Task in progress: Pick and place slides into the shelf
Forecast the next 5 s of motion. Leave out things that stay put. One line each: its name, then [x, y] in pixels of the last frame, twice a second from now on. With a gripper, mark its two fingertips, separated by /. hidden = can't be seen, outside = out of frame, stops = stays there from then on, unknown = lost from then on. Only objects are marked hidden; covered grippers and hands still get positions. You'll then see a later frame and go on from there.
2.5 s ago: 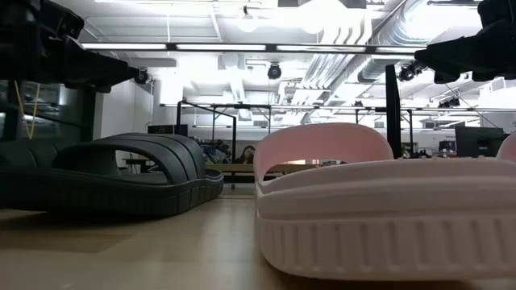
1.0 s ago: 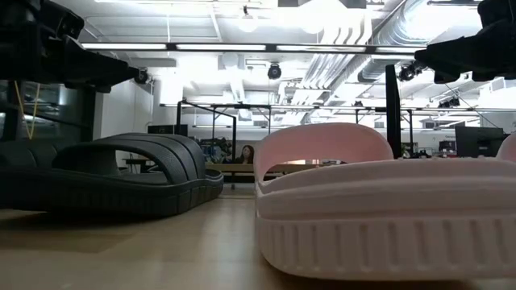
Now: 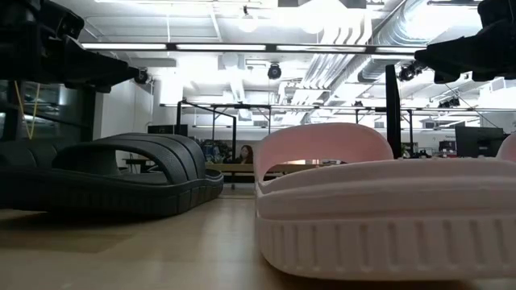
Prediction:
robot's left gripper: [140, 64]/[130, 58] [140, 64]/[130, 58] [140, 64]/[130, 58] [140, 64]/[130, 58] [140, 64]/[130, 58] [141, 63]/[131, 58] [141, 63]/[133, 50] [142, 62]/[133, 48] [141, 63]/[133, 49] [140, 35]/[131, 17] [139, 27]/[127, 5]
robot's right gripper: [425, 50]/[414, 55] [425, 50]/[414, 55] [425, 51]/[414, 55] [425, 50]/[414, 55] [425, 50]/[414, 55] [424, 51]/[413, 55] [424, 50]/[413, 56] [424, 50]/[413, 56] [424, 50]/[413, 56] [431, 1]/[420, 11] outside

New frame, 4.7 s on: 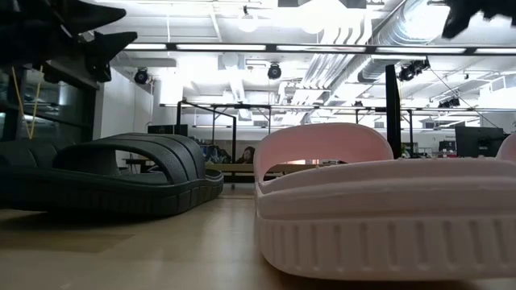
robot's left gripper: [139, 26]/[129, 7] [139, 27]/[127, 5] [139, 29]/[129, 7] [140, 30]/[130, 9] [140, 30]/[130, 9] [140, 32]/[132, 12] [140, 40]/[129, 18] [138, 39]/[126, 16] [138, 38]/[124, 14] [138, 42]/[125, 19] [138, 43]/[126, 20]

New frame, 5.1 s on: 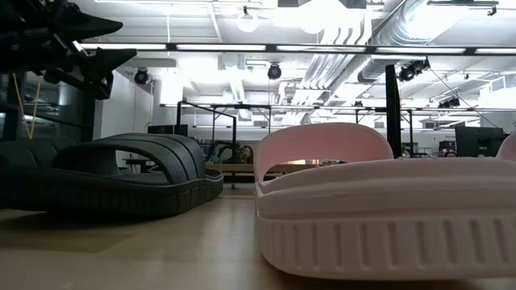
robot's left gripper: [138, 43]/[126, 20] [138, 47]/[126, 24] [138, 49]/[126, 26] [138, 50]/[126, 27] [138, 50]/[126, 27] [138, 52]/[127, 30] [138, 53]/[127, 31] stops

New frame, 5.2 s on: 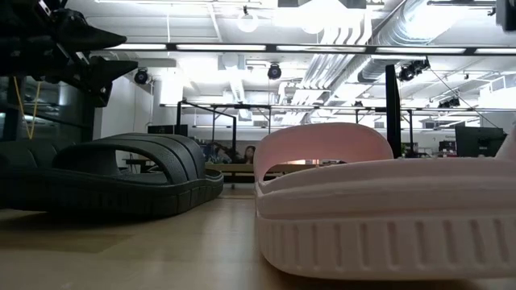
pink slide sandal: [509, 155] [500, 130] [480, 88] [424, 32] [357, 12] [316, 14] [316, 33] [315, 52] [340, 98] [348, 109] [356, 121]
robot's left gripper: [139, 56]/[129, 34] [139, 56]/[129, 34] [139, 56]/[129, 34] [139, 57]/[129, 35] [139, 57]/[129, 36] [139, 57]/[130, 36] [140, 64]/[130, 43] stops
robot's right gripper: outside outside [492, 82]/[492, 82] [423, 23]/[423, 23] outside outside [304, 25]/[304, 25] [318, 67]/[318, 67] [344, 101]/[344, 101] [350, 107]/[350, 107] [350, 107]/[350, 107]

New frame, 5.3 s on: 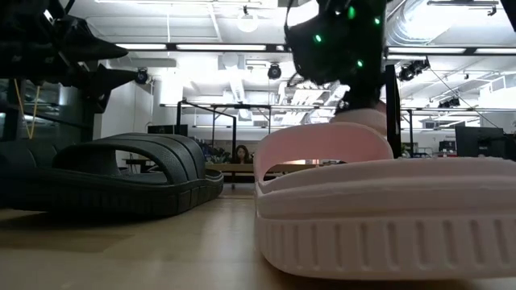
pink slide sandal: [363, 131] [377, 142] [380, 143] [382, 145] [385, 149] [388, 152] [390, 155] stops
black metal frame shelf: [289, 142] [298, 141] stops
robot's right gripper: [364, 117]/[364, 117] [380, 126]/[380, 126] [379, 128]/[379, 128] [380, 127]/[380, 127] [382, 132]/[383, 125] [385, 138]/[387, 124] [378, 141]/[381, 126] [346, 114]/[353, 103] [296, 94]/[309, 97] [260, 22]/[275, 49] outside

